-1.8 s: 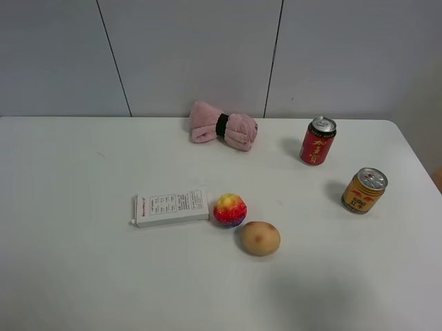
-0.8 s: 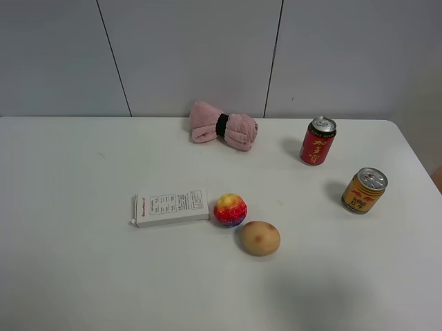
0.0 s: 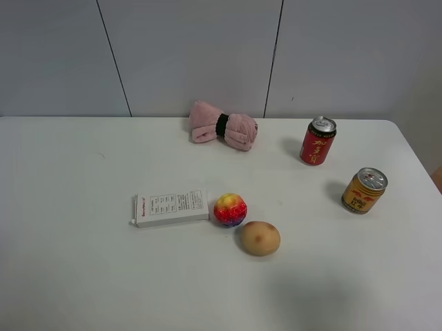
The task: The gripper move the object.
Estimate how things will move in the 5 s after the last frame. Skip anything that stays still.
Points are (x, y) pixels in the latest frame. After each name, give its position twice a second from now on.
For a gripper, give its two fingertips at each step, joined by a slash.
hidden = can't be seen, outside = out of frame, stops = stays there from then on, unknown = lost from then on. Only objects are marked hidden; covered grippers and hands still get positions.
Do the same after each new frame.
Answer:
black robot gripper: outside outside (200, 182)/(217, 176) (231, 236)/(262, 185) (248, 269)/(290, 181) (255, 263)/(288, 189) (262, 258)/(286, 197) (255, 258)/(278, 202) (249, 258)/(272, 209) (245, 258)/(268, 213) (257, 242)/(273, 220)

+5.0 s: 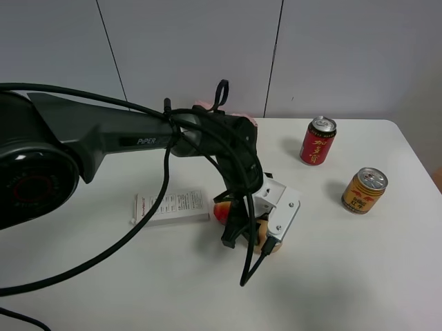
tan potato: (263, 237) (286, 210) (270, 167) (207, 110) (163, 106) (145, 143) (142, 160) stops
black robot gripper: (255, 244)/(271, 222) (279, 215)/(294, 197) (268, 172)/(283, 160) (210, 115)/(224, 107) (171, 111)/(177, 100) (162, 149)/(155, 136) (161, 164)/(156, 151) (165, 152)/(167, 137) (124, 135)/(128, 121) outside outside

